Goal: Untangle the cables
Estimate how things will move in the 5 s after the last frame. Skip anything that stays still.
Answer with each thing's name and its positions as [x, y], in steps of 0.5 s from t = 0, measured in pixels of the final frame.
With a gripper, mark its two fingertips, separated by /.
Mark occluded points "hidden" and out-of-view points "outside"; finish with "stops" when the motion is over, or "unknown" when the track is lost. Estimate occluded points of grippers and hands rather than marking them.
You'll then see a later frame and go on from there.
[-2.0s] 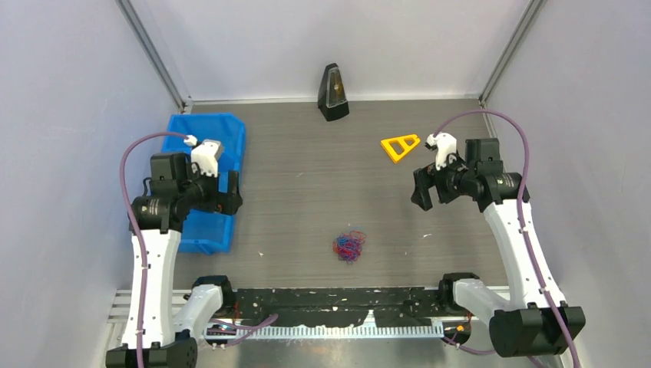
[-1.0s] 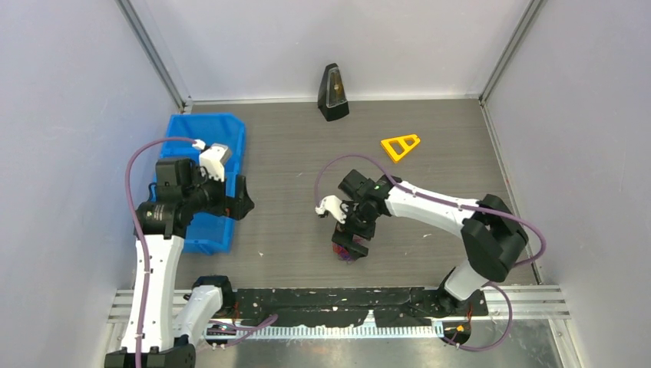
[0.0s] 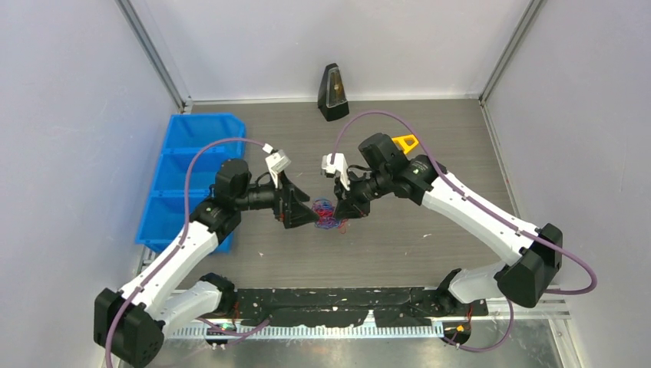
blue cable: [327, 213] [337, 202] [350, 195] [344, 202] [339, 194] [328, 192] [322, 202] [313, 199] [329, 209] [327, 213] [326, 213]
blue cable: [327, 213] [337, 202] [350, 195] [344, 202] [348, 191] [348, 188] [342, 200] [340, 197] [347, 207] stops
red cable: [329, 217] [328, 203] [332, 203] [325, 212] [314, 197] [301, 192] [286, 197] [277, 197] [313, 210] [309, 218] [308, 219]
red cable: [329, 217] [340, 205] [351, 195] [343, 203] [346, 190] [339, 188] [334, 201] [328, 199] [341, 218] [339, 222] [339, 223]
purple cable: [327, 216] [338, 202] [350, 195] [344, 203] [347, 193] [344, 190] [331, 201] [329, 198] [340, 210] [344, 207] [339, 214]
purple cable: [329, 216] [340, 202] [353, 195] [347, 202] [354, 191] [377, 183] [411, 189] [422, 185] [401, 205] stops
robot's left gripper: [310, 199]/[319, 215] [315, 204]/[316, 204] [302, 199]/[304, 202] [329, 198]/[337, 212] [308, 192]/[308, 193] [284, 190]/[284, 190] [268, 192]/[268, 192] [260, 195]/[261, 195] [298, 196]/[307, 202] [280, 210]/[292, 213] [283, 224]/[292, 224]
robot's right gripper: [334, 217]/[335, 215] [344, 207]/[345, 204] [365, 195]/[366, 193] [349, 207]/[349, 205] [367, 189]/[368, 187] [412, 181]/[412, 180] [449, 183]/[450, 182] [472, 179]/[473, 179] [432, 185]/[444, 177] [375, 198]/[388, 181] [345, 213]/[357, 194]

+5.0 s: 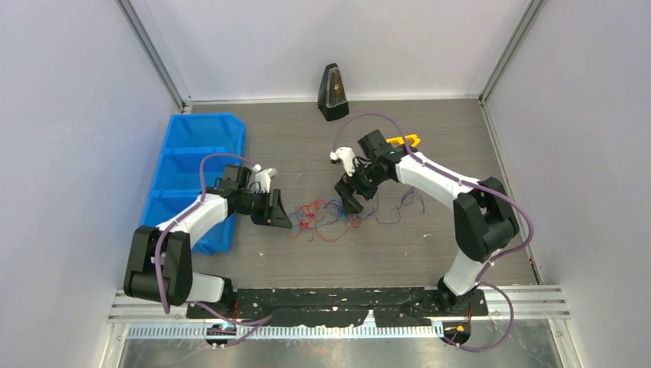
blue cable: [325, 213] [327, 213] [329, 208] [335, 208] [341, 201] [309, 197] [298, 202] [301, 207] [299, 208] [293, 207] [287, 205]
blue cable: [345, 210] [346, 212] [344, 205] [340, 206] [373, 179] [419, 166] [410, 186] [402, 212] [400, 220] stops
red cable: [308, 219] [309, 219] [320, 219] [327, 223] [330, 206] [389, 191] [403, 198] [401, 209] [397, 211] [395, 209] [393, 208]
red cable: [339, 223] [339, 224] [338, 216] [339, 217] [360, 191] [419, 185] [416, 198] [415, 205] stops
purple cable: [339, 213] [339, 214] [339, 209] [338, 210] [357, 193] [375, 180] [372, 192] [362, 208] [366, 210] [376, 207] [387, 205]
purple cable: [399, 206] [399, 206] [399, 206] [399, 206] [399, 206] [416, 199] [417, 204] [413, 209] stops
robot's left gripper: [283, 224]/[291, 225] [289, 218]/[301, 219] [305, 211]/[318, 214] [325, 210]/[336, 212] [313, 213]/[313, 214] [279, 203]/[279, 203] [266, 194]/[267, 194] [289, 189]/[290, 189] [287, 189]/[287, 189] [287, 188]/[288, 188] [257, 179]/[279, 179]
robot's right gripper: [346, 212]/[358, 193] [351, 214]/[352, 213] [348, 205]/[349, 204] [343, 208]/[343, 207] [379, 174]/[380, 173] [427, 157]/[428, 157] [423, 170]/[424, 170] [389, 202]/[401, 190] [357, 205]/[368, 187] [326, 222]/[330, 210] [345, 186]/[345, 185]

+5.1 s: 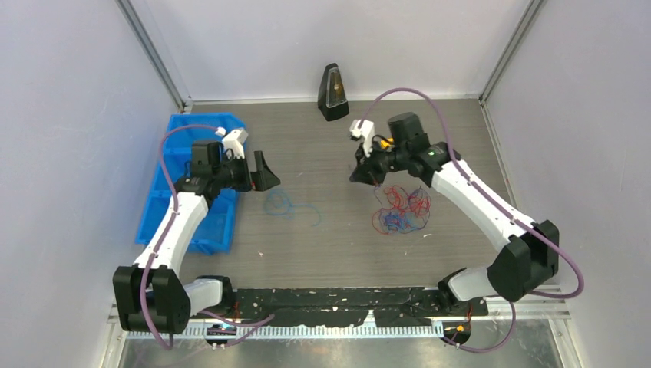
blue cable: [287, 205] [289, 208] [289, 204] [245, 120] [205, 102] hidden hidden hidden hidden hidden hidden
blue cable: [400, 221] [400, 221] [400, 221] [400, 221] [400, 221] [400, 221] [384, 218] [381, 218] [373, 218] stops
red cable: [393, 207] [393, 207] [393, 207] [393, 207] [393, 207] [393, 207] [388, 207] [386, 210] [379, 214] stops
red cable: [416, 205] [416, 205] [416, 205] [416, 205] [416, 205] [416, 205] [407, 207] [406, 210] [397, 212] [390, 213] [390, 217]
purple cable: [388, 204] [375, 196] [376, 196] [376, 196] [376, 196] [373, 196] [344, 216] [341, 218] stops
robot's left gripper: [257, 180]/[280, 180] [264, 194]/[291, 196] [281, 196]/[283, 197] [232, 101]/[233, 102] [197, 96]/[199, 95] [194, 114]/[221, 110] [235, 133]/[260, 142] [303, 180]/[316, 197] [322, 194]/[332, 208] [346, 204]/[353, 215] [357, 203]/[368, 211]
robot's right gripper: [350, 180]/[350, 179] [369, 176]/[369, 176] [370, 178]/[371, 177] [370, 179]/[371, 178] [370, 182]/[370, 181] [348, 180]/[348, 179] [352, 188]/[363, 172] [385, 211]/[398, 200] [378, 209]/[379, 209] [368, 205]/[368, 205] [382, 206]/[382, 205]

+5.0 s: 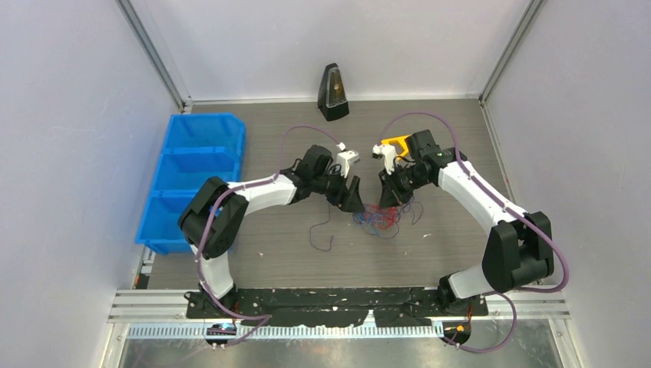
blue cable: [371, 219] [370, 217] [344, 179] [321, 172] [320, 175] [324, 168] [343, 196] [370, 198] [396, 193] [412, 204] [412, 205]
red cable: [379, 218] [379, 217] [335, 199] [312, 195] [318, 204] [322, 196] [322, 173] [322, 151] [306, 122] [257, 158] [301, 172]
red cable: [390, 217] [392, 217] [390, 216] [388, 218] [388, 219] [387, 218] [381, 216] [380, 206] [390, 195] [404, 201] [406, 203]
purple cable: [338, 221] [338, 219] [323, 199] [317, 188] [319, 189] [319, 176] [314, 147] [293, 112] [259, 82] [218, 95] [286, 140]
purple cable: [401, 215] [401, 215] [388, 205] [384, 209] [386, 211] [386, 208] [379, 203] [386, 205] [380, 183] [360, 183] [369, 199]
robot's left gripper: [354, 202]/[365, 210] [366, 204]/[373, 207] [341, 173]/[341, 173] [313, 150]/[314, 151] [322, 158]/[322, 158] [323, 139]/[324, 139] [305, 118]/[306, 118] [265, 69]/[265, 69] [225, 50]/[226, 50] [176, 40]/[177, 40] [275, 101]/[275, 101]
robot's right gripper: [381, 206]/[381, 206] [384, 206]/[385, 205] [406, 222]/[407, 222] [400, 221]/[408, 212] [356, 174]/[369, 153] [314, 169]/[324, 148] [314, 178]/[317, 175] [354, 195]/[355, 195] [379, 180]/[380, 179] [399, 193]/[400, 193] [373, 189]/[386, 172]

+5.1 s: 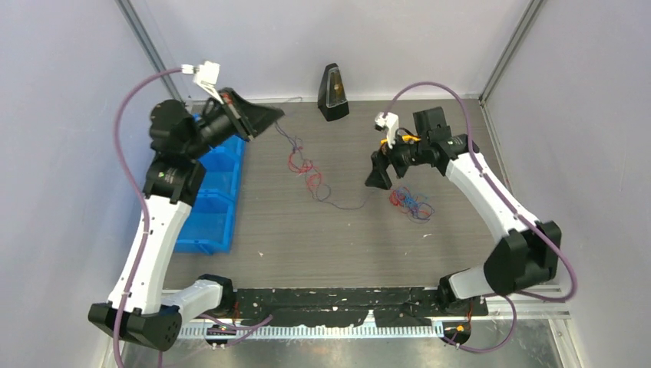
red cable: [306, 173] [313, 198] [317, 198] [324, 197] [323, 197] [320, 192] [299, 188] [269, 199] [240, 206] [220, 169] [203, 148]
purple cable: [294, 145] [316, 159] [316, 166] [322, 170] [323, 171] [328, 175] [348, 162] [405, 157] [432, 164] [426, 171] [410, 177]
robot's left gripper: [282, 109]/[283, 109] [312, 125]/[312, 125] [284, 117]/[295, 117] [293, 166]/[302, 185] [314, 181]/[317, 188] [304, 197]/[304, 198] [258, 197]/[259, 198] [229, 208]/[230, 208] [215, 204]/[216, 204] [200, 137]/[201, 138] [184, 126]/[185, 126]
robot's right gripper: [366, 184]/[378, 164] [312, 185]/[320, 161] [307, 170]/[308, 169] [314, 166]/[314, 165] [313, 167]/[313, 166] [330, 144]/[330, 144] [378, 126]/[379, 126] [426, 129]/[427, 129] [455, 136]/[456, 136] [418, 152]/[419, 152] [399, 153]/[399, 153]

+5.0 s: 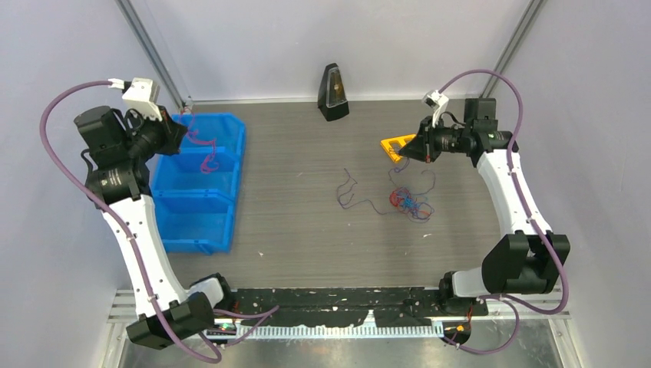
red cable: [203, 147] [198, 150] hidden hidden [199, 183] [199, 183] [199, 183] [199, 183] [199, 183] hidden [199, 183]
purple cable: [410, 177] [394, 175] [364, 166] [353, 156] [364, 135] [355, 128] [281, 164] [221, 201] [206, 226] stops
robot's left gripper: [185, 126]/[186, 126] [180, 136]/[181, 136] [215, 136]/[238, 152] [313, 170]/[324, 195] [358, 121]/[367, 144] [353, 129]/[353, 130] [262, 129]/[262, 130] [198, 189]/[199, 189] [169, 198]/[203, 206] [284, 172]/[299, 196] [353, 179]/[365, 203]
robot's right gripper: [399, 152]/[400, 152] [383, 159]/[383, 159] [358, 145]/[358, 144] [383, 118]/[384, 118] [372, 101]/[372, 100] [368, 82]/[368, 81] [314, 141]/[323, 132] [327, 159]/[337, 145] [348, 181]/[358, 165] [379, 200]/[391, 187] [394, 196]/[412, 187]

